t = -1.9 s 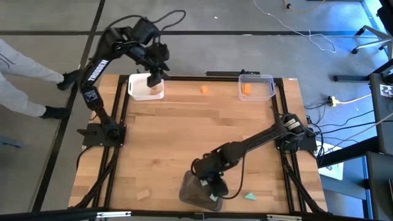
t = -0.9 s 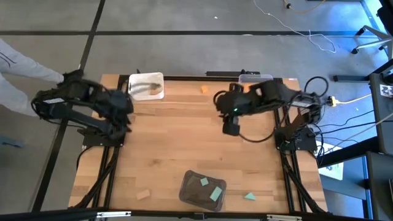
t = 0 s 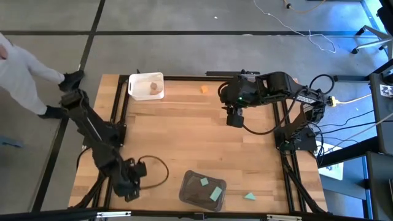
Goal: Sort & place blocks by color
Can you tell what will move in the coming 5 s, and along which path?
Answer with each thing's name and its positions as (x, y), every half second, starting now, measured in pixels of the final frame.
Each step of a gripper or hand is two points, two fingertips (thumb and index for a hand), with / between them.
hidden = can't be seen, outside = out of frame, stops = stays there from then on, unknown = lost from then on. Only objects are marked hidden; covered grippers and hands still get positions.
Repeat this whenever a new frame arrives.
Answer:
robot's left gripper: (139, 183)/(140, 190) (145, 192)/(146, 200) (142, 187)/(144, 194) (143, 186)/(145, 193) (144, 184)/(146, 191) (146, 183)/(148, 190) (146, 185)/(148, 189) (146, 172)/(148, 176) (150, 133)/(154, 135) (149, 103)/(153, 105) (146, 84)/(150, 86)

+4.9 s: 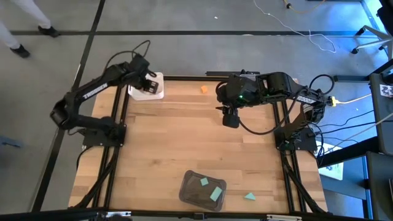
robot's left gripper: (146, 85)/(150, 87) (148, 85)/(151, 86) (147, 87)/(152, 88) (145, 82)/(152, 84) (150, 72)/(156, 76) (149, 71)/(155, 75) (149, 71)/(155, 75) (149, 72)/(155, 75) (150, 73)/(156, 76) (168, 67)/(173, 72) (193, 71)/(194, 78)
robot's right gripper: (216, 108)/(218, 98) (216, 108)/(218, 98) (216, 108)/(218, 98) (217, 108)/(219, 98) (215, 91)/(220, 85) (211, 76)/(216, 71) (206, 88)/(211, 83) (202, 88)/(207, 84) (201, 92)/(206, 87) (205, 75)/(209, 69) (223, 58)/(228, 53)

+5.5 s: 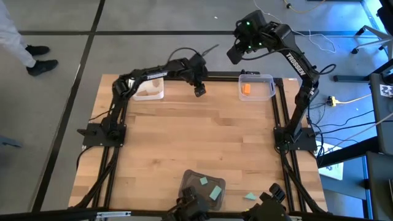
robot's left gripper: (202, 82)/(205, 88) (201, 82)/(204, 89) (203, 81)/(205, 85) (205, 82)/(205, 82) (194, 76)/(194, 76) (181, 64)/(181, 64) (178, 65)/(178, 65) (181, 72)/(181, 72) (196, 91)/(196, 91) (200, 86)/(200, 86) (198, 87)/(198, 87)
robot's right gripper: (231, 51)/(237, 45) (231, 51)/(236, 45) (231, 51)/(236, 45) (231, 51)/(236, 46) (225, 64)/(226, 57) (225, 66)/(225, 66) (217, 81)/(217, 81) (222, 84)/(222, 84) stops

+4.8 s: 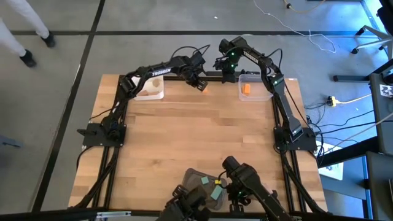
dark gray container: (203, 189) (203, 189) (203, 189) (196, 188) (195, 187) (194, 187) (194, 187) (194, 187) (192, 187) stops
green cube: (204, 180) (204, 180) (204, 180) (198, 179) (196, 179) stops
green rectangular block: (216, 193) (216, 193) hidden hidden hidden hidden hidden hidden hidden hidden (206, 190)
hand on the right: (247, 192)/(248, 179) (241, 193)/(242, 180) (231, 199)/(232, 187) (222, 200)/(223, 187) (220, 198)/(220, 184) (221, 198)/(222, 186) (222, 197)/(224, 185) (223, 196)/(225, 184) (222, 194)/(223, 182) (221, 195)/(222, 182) (232, 192)/(234, 180)
robot's left gripper: (198, 85)/(198, 85) (197, 87)/(197, 87) (191, 82)/(191, 82) (186, 79)/(186, 79) (177, 73)/(177, 73) (176, 71)/(176, 71) stops
robot's right gripper: (223, 83)/(223, 83) (216, 83)/(216, 83) (213, 85)/(213, 84) (210, 89)/(208, 84) (206, 88)/(205, 83) (207, 88)/(205, 83) (218, 89)/(216, 84) (209, 89)/(207, 84) (209, 87)/(207, 82) (209, 88)/(206, 83) (216, 85)/(215, 81)

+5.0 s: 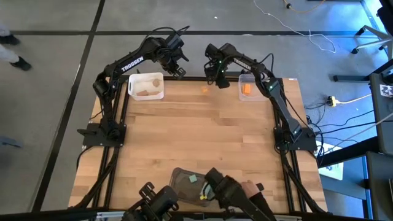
dark gray container: (191, 187) (190, 186) (190, 186) (189, 186) (187, 186) (185, 186) stops
green cube: (193, 179) (192, 178) (191, 178) (191, 178) (189, 178) (186, 178) stops
green rectangular block: (206, 190) (205, 190) (204, 190) (204, 190) (202, 189) (200, 189) stops
hand on the right: (232, 192)/(234, 180) (231, 192)/(233, 181) (229, 192)/(231, 181) (228, 192)/(230, 181) (227, 191)/(229, 180) (226, 190)/(228, 179) (224, 190)/(226, 179) (223, 193)/(225, 182) (222, 195)/(224, 184) (221, 197)/(223, 186) (219, 197)/(220, 186)
robot's right gripper: (216, 85)/(215, 81) (218, 87)/(217, 83) (210, 88)/(208, 84) (210, 87)/(209, 83) (208, 86)/(206, 82) (205, 88)/(203, 84) (209, 84)/(207, 80) (209, 89)/(207, 85) (207, 88)/(206, 83) (208, 90)/(206, 86) (205, 90)/(203, 86)

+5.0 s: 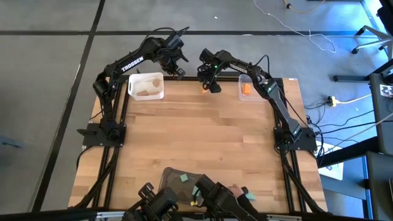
small orange cube: (204, 89) (204, 89) (204, 89) (203, 87) (201, 85) (199, 83) (197, 83) (192, 85) stops
hand on the right: (219, 197)/(220, 186) (219, 197)/(220, 186) (219, 197)/(220, 186) (218, 197)/(219, 186) (216, 198)/(218, 187) (214, 198)/(216, 187) (214, 200)/(216, 188) (217, 201)/(219, 189) (215, 200)/(216, 187) (207, 197)/(208, 186) (203, 198)/(204, 186)
robot's right gripper: (205, 90)/(203, 86) (205, 90)/(203, 86) (204, 90)/(202, 85) (205, 89)/(203, 84) (202, 88)/(201, 83) (199, 87)/(198, 82) (200, 86)/(200, 85) (203, 89)/(203, 88) (203, 89)/(202, 86) (196, 85)/(195, 79) (192, 87)/(191, 81)

